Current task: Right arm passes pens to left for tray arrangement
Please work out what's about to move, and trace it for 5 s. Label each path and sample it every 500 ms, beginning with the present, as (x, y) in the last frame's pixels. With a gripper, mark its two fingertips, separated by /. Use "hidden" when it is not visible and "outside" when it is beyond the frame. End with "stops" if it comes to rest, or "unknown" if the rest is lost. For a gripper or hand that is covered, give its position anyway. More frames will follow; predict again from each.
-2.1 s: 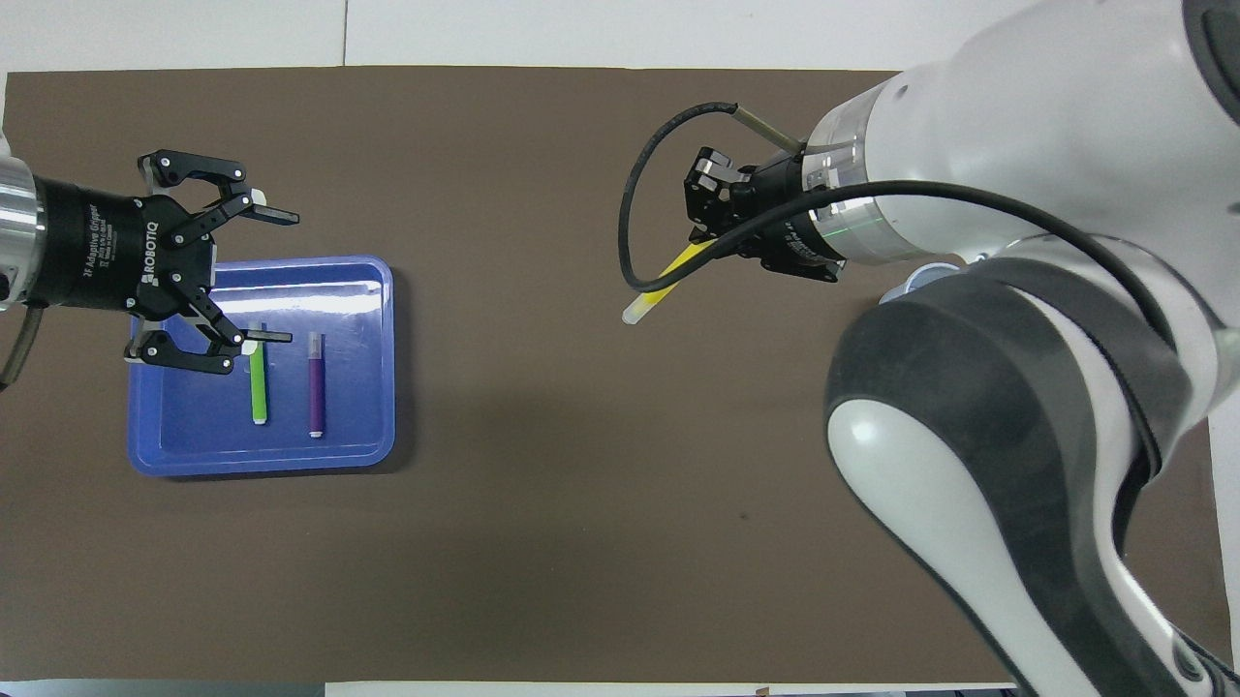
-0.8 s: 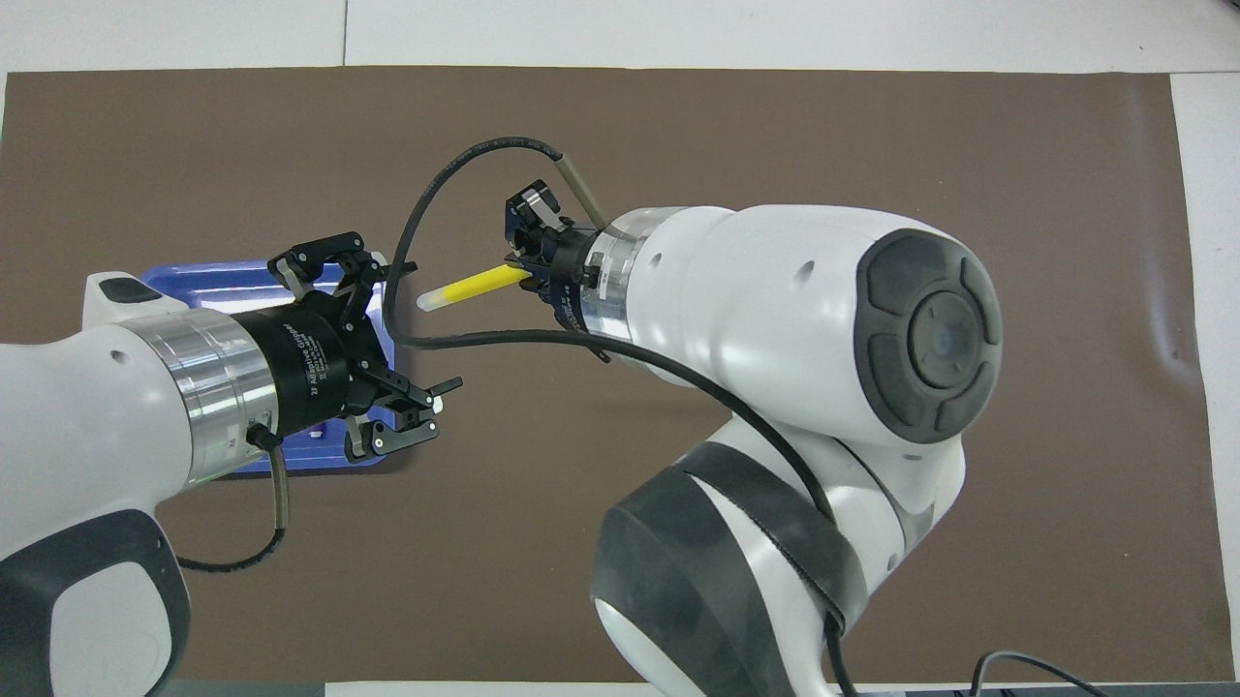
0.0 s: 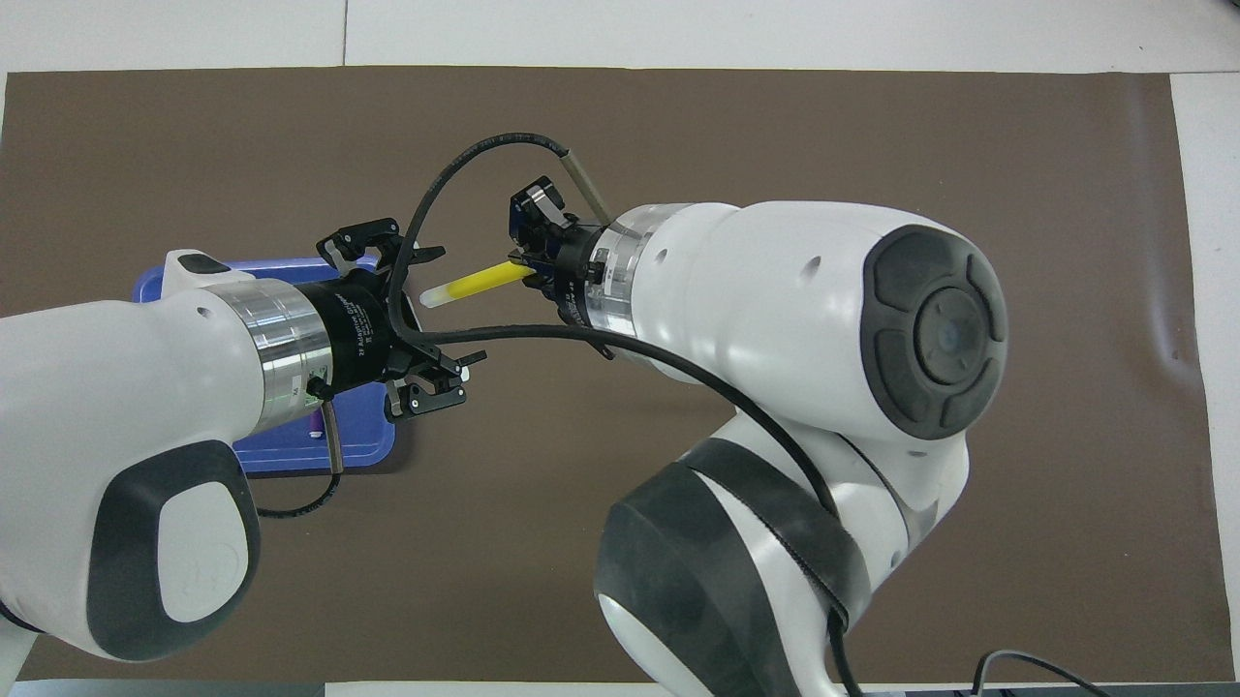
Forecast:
yellow pen: (479, 281) (479, 281) (479, 281) (480, 281) (482, 278) (473, 270) (396, 287) (306, 335) (237, 387) (203, 394) (202, 401)
robot's left gripper: (434, 254)/(473, 349) (449, 246)/(487, 342) (466, 255)/(494, 329) (475, 256)/(494, 306) (478, 265)/(484, 284) (475, 262)/(480, 281) (403, 264)/(405, 282) (293, 319)/(288, 334) (236, 374)/(224, 382) (214, 387)/(202, 389) (210, 396)/(198, 398)
robot's right gripper: (531, 271)/(520, 254) (531, 271)/(520, 254) (531, 270)/(521, 253) (532, 270)/(521, 252) (531, 269)/(521, 251) (556, 279)/(520, 216) (737, 276)/(656, 218) (963, 294)/(866, 284) (1222, 335)/(1112, 337) outside/(1150, 348) outside/(1132, 337)

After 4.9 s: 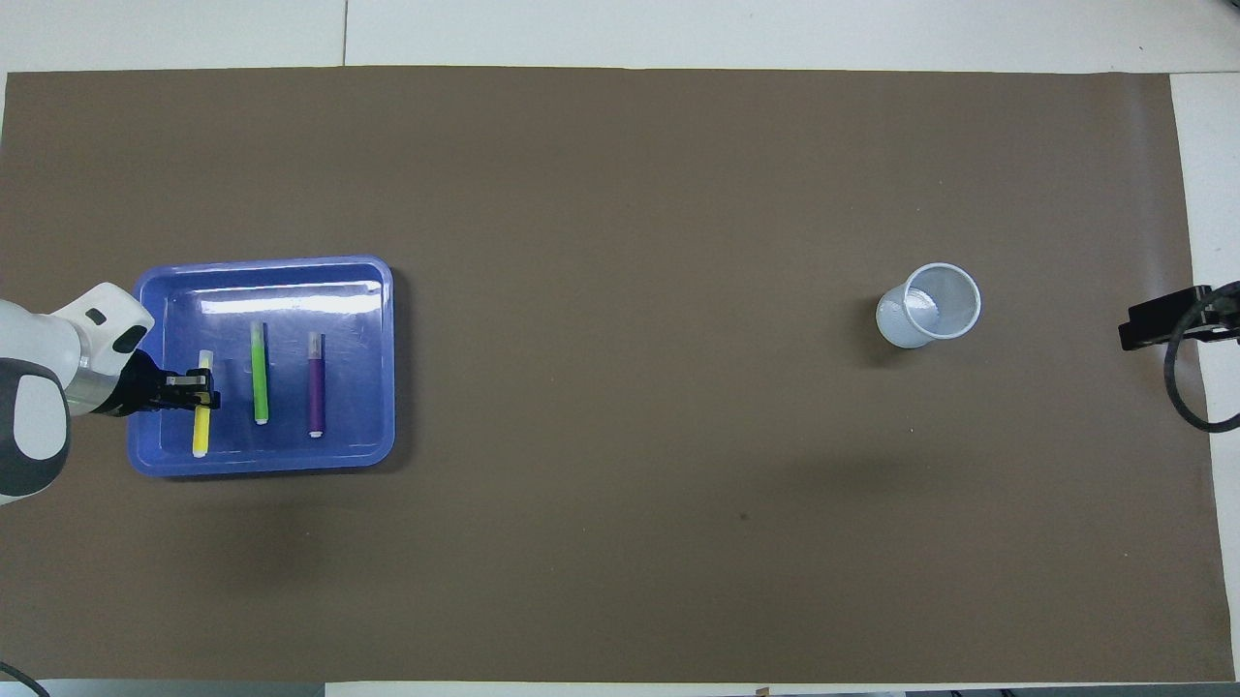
robot's left gripper: (211, 398)/(199, 400) (213, 391)/(201, 393) (220, 387)/(201, 390) (224, 368)/(158, 378) (236, 326)/(160, 336) (230, 353)/(135, 359) (211, 372)/(106, 378) (202, 366)/(91, 369) stops

